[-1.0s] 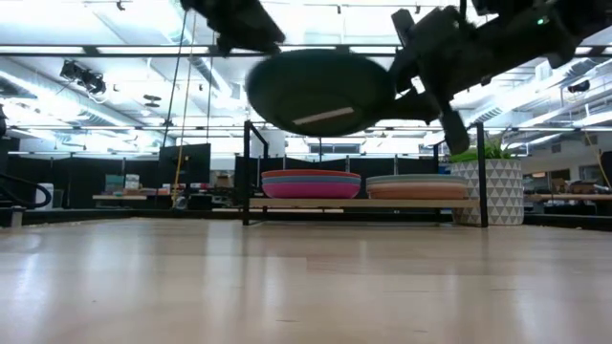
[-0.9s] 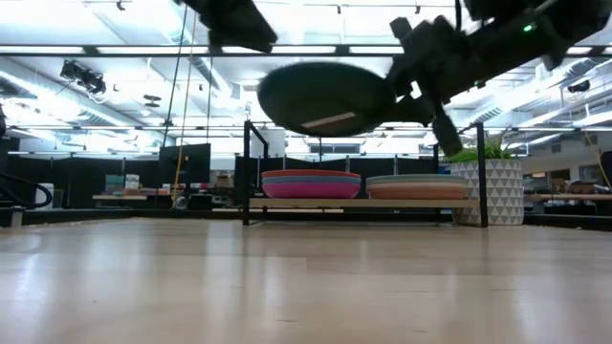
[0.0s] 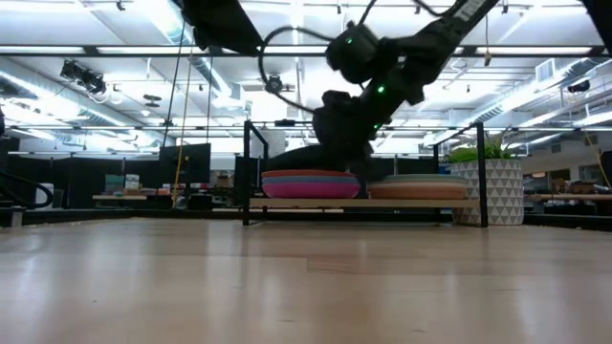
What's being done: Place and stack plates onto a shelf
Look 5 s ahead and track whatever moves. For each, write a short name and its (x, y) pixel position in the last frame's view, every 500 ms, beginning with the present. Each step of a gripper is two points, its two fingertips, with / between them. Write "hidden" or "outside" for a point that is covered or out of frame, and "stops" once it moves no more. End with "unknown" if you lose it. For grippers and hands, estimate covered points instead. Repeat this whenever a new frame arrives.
dark green plate: (312, 161) (311, 160) (312, 162) (311, 174) stops
robot's left gripper: (258, 54)/(260, 44) (253, 53)/(255, 43) (247, 59)/(249, 48) (243, 62)/(245, 52) (238, 73)/(237, 66) (228, 100)/(225, 96) (195, 115)/(190, 109) (175, 116)/(171, 109) (164, 108)/(157, 102) (167, 97)/(160, 91) (167, 98)/(160, 91)
robot's right gripper: (332, 164)/(330, 156) (322, 162)/(318, 150) (319, 150)/(315, 137) (317, 143)/(314, 131) (336, 111)/(335, 107) (371, 94)/(370, 95) (412, 97)/(411, 99) (438, 94)/(436, 97) (456, 101)/(453, 104) (455, 77)/(452, 81) (455, 77)/(452, 81)

